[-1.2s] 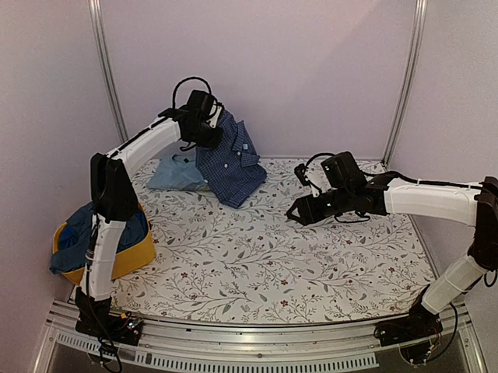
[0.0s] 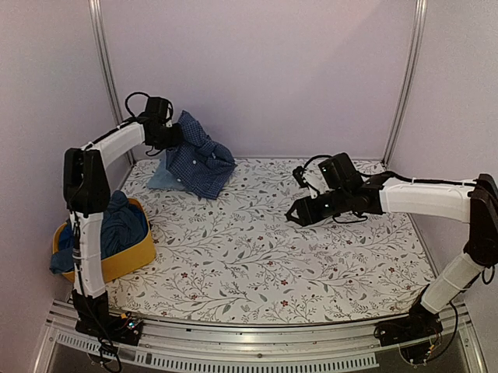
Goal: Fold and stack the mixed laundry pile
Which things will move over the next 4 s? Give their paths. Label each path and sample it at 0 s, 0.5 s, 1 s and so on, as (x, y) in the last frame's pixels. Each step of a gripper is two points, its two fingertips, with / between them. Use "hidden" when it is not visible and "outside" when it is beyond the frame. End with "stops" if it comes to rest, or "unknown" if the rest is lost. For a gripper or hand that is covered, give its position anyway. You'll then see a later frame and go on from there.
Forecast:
dark blue checked shirt: (198, 160) (188, 172) stops
robot's left gripper: (178, 141)/(178, 141) (150, 170)/(158, 164) (137, 176)/(152, 163) (153, 166)/(169, 157) (182, 175)/(191, 172) (166, 150)/(183, 142) (159, 176)/(179, 167) (161, 181)/(182, 172) (163, 137)/(188, 130)
robot's right gripper: (287, 216)/(301, 212) (288, 212)/(301, 208) (288, 211)/(301, 207) (289, 212)/(302, 208) (288, 212)/(301, 209) (292, 213)/(305, 209) (292, 213)/(305, 209) (303, 203)/(320, 202) (338, 162)/(361, 166)

